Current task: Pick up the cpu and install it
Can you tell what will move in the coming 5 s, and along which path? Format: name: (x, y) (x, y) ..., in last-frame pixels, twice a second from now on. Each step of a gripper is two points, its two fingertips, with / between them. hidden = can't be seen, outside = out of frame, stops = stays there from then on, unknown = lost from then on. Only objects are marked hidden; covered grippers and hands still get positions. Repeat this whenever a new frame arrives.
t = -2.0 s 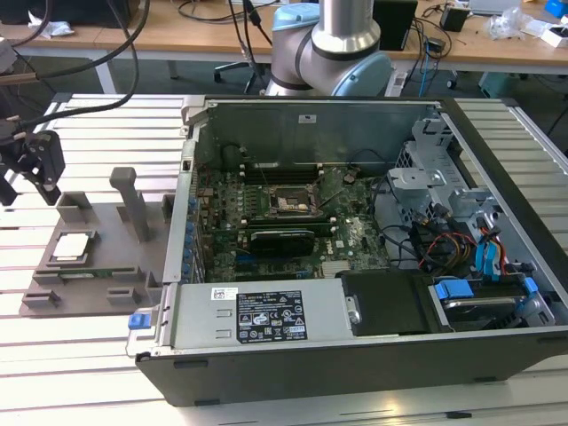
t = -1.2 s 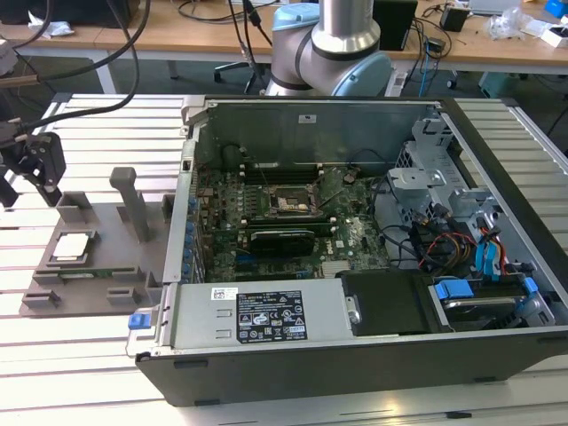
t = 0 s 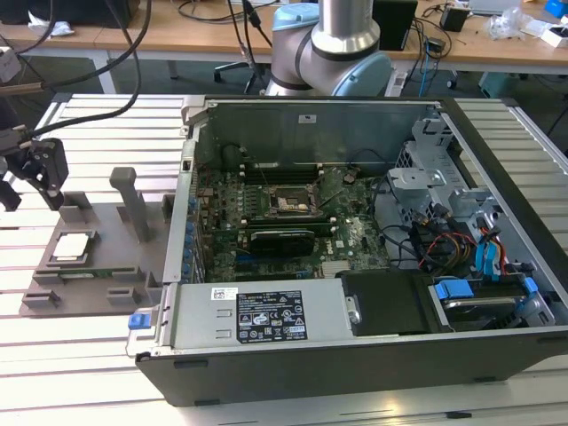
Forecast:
gripper: (69, 217)/(32, 218) (72, 221)/(35, 222) (72, 222)/(35, 223) (73, 223)/(36, 224) (75, 227)/(39, 228) (79, 229)/(43, 230) (80, 228)/(44, 229) (81, 228)/(44, 230) stops

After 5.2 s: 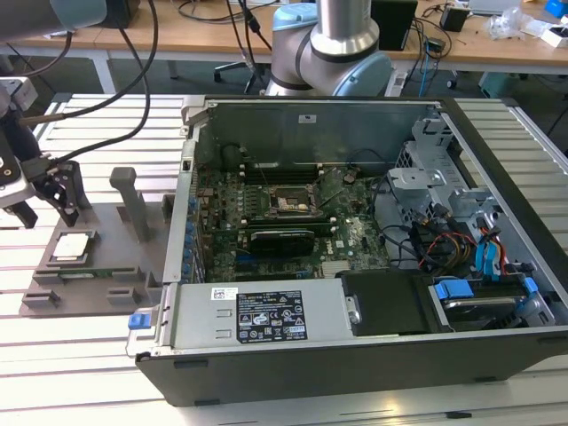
gripper: (83, 232)/(47, 234) (84, 233)/(48, 235) (84, 234)/(49, 235) (85, 235)/(50, 237) (86, 236)/(51, 238) (87, 238)/(52, 240) (88, 239)/(53, 241) (88, 240)/(54, 242) (89, 242)/(55, 243) (91, 244)/(57, 246) (95, 248)/(62, 250)

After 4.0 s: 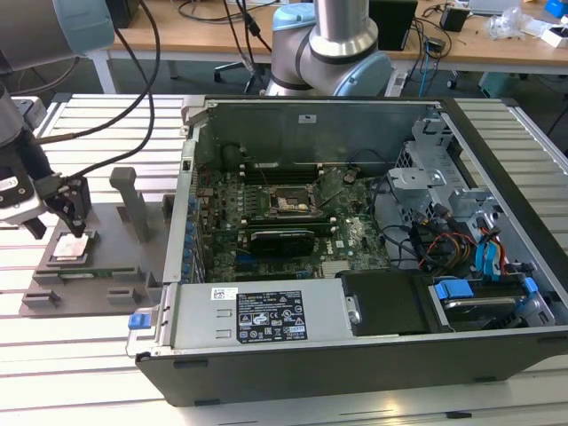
gripper: (89, 242)/(55, 243) (91, 244)/(57, 246) (95, 248)/(62, 250) (96, 249)/(63, 252) (98, 251)/(64, 254) stops

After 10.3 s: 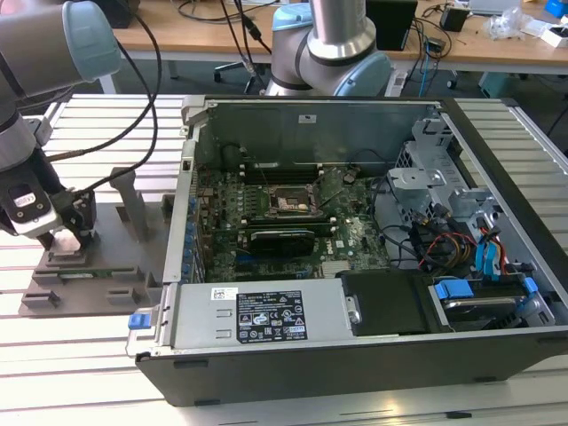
square silver CPU: (67, 241) (64, 239) (62, 236) (60, 234) (58, 232) (57, 230) (55, 228) (53, 226) (52, 224) (50, 222) (48, 219)
gripper: (93, 250)/(64, 253) (92, 247)/(62, 250) (91, 246)/(61, 249) (90, 244)/(60, 247) (88, 242)/(58, 244) (87, 240)/(57, 243) (86, 238)/(56, 241) (85, 237)/(54, 240) (84, 235)/(53, 238) (82, 232)/(51, 235) (81, 230)/(49, 233)

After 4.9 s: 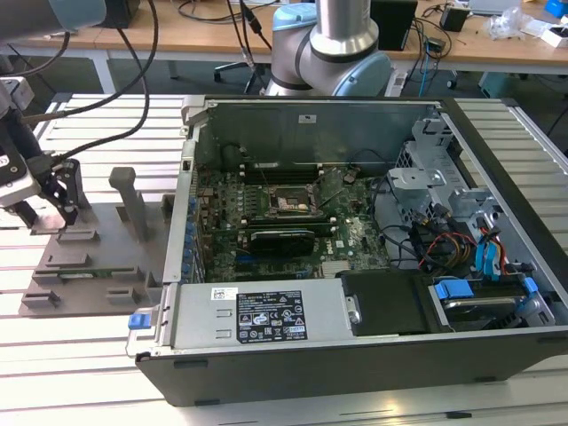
square silver CPU: (49, 220) (46, 217) (43, 213) (41, 210) (39, 208) (37, 205) (35, 202) (33, 199) (29, 195) (24, 189) (20, 182)
gripper: (81, 231)/(50, 234) (79, 228)/(48, 231) (77, 224)/(45, 227) (75, 221)/(43, 224) (73, 218)/(40, 221) (72, 216)/(39, 218) (71, 213)/(37, 216) (69, 210)/(35, 213) (67, 208)/(33, 210) (65, 204)/(30, 207) (61, 198)/(26, 201)

